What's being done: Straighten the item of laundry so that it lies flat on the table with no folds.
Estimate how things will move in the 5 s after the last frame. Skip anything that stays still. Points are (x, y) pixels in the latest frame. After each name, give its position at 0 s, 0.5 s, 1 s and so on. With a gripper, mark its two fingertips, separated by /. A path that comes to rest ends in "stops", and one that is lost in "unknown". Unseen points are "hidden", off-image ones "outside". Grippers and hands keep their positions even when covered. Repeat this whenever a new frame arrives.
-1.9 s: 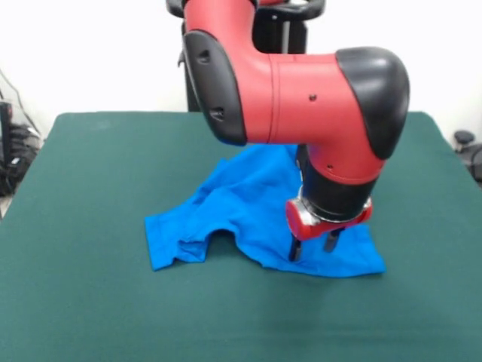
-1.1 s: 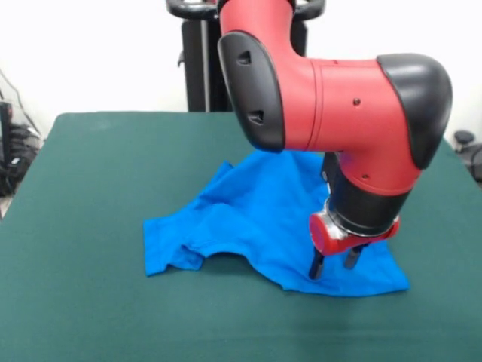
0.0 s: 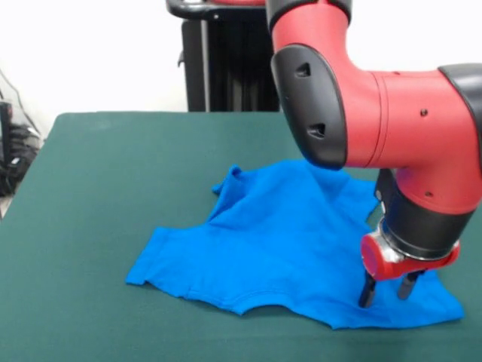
blue T-shirt: (301, 253) (302, 254) (305, 257) (312, 267) (316, 273) stops
gripper: (404, 300)/(376, 307) (410, 306)/(380, 311) (415, 310)/(385, 315) (428, 324)/(398, 330) (444, 335)/(412, 338) (451, 333)/(417, 337) (477, 306)/(438, 309) (441, 251)/(399, 252) (392, 236)/(353, 235) (366, 221)/(331, 221) (355, 199)/(322, 199)

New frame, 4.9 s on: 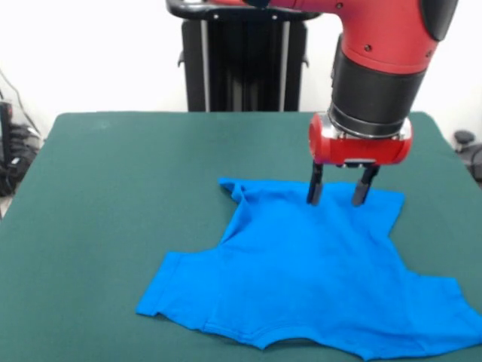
gripper: (356, 204)/(324, 204) (342, 192)/(310, 191) (319, 192)/(287, 191) (322, 195)/(291, 194) (322, 198)/(291, 198) (322, 204)/(292, 204) (324, 209)/(293, 209) (318, 222)/(289, 222) (312, 215)/(285, 215) (312, 207)/(286, 208) (298, 203)/(272, 204)

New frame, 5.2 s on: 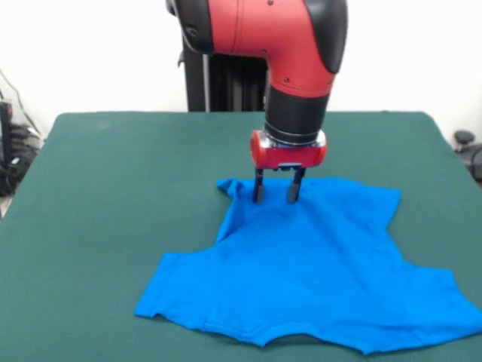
gripper: (288, 202)/(263, 203) (272, 200)/(247, 202) (275, 199)/(250, 200) (291, 179)/(265, 180) (313, 171)/(287, 172) (343, 170)/(318, 172) (344, 179)/(319, 182) (343, 201)/(320, 205) (345, 203)/(323, 207) stops

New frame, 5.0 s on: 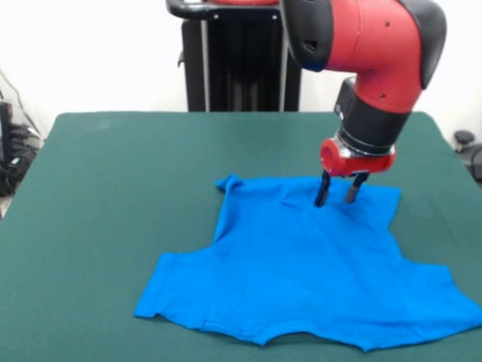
blue T-shirt: (310, 266) (310, 266) (310, 266) (310, 266) (311, 266) (318, 266) (328, 265) (337, 263) stops
gripper: (348, 205)/(327, 207) (349, 205)/(327, 206) (349, 205)/(328, 206) (350, 205)/(329, 205) (352, 205)/(331, 205) (365, 206)/(344, 205) (391, 207)/(371, 207) (394, 208)/(373, 207) (392, 206)/(370, 206) (395, 192)/(371, 192) (398, 179)/(371, 178)

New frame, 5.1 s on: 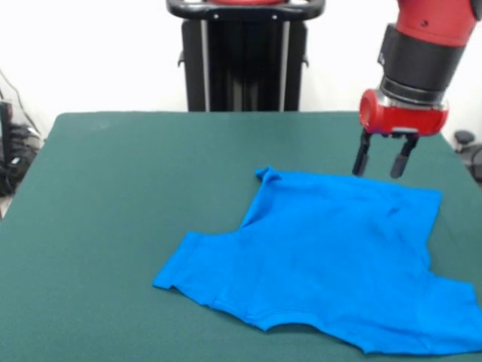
gripper: (394, 178)/(367, 177) (349, 168)/(321, 166) (324, 163)/(298, 161) (329, 163)/(303, 162) (324, 167)/(298, 167) (295, 177)/(270, 177) (283, 182)/(258, 182) (280, 187)/(256, 188) (279, 192)/(256, 193) stops

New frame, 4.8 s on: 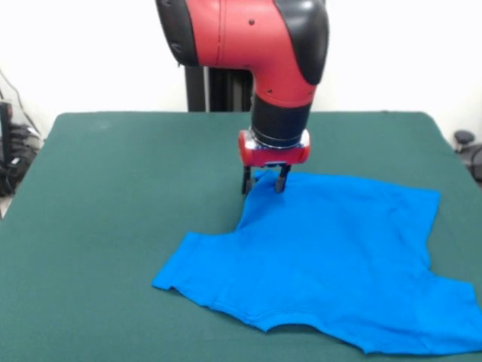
gripper: (278, 193)/(254, 195) (277, 194)/(253, 196) (274, 195)/(251, 198) (273, 196)/(249, 199) (273, 196)/(249, 199) (271, 196)/(247, 200) (269, 196)/(245, 201) (267, 196)/(244, 201) stops

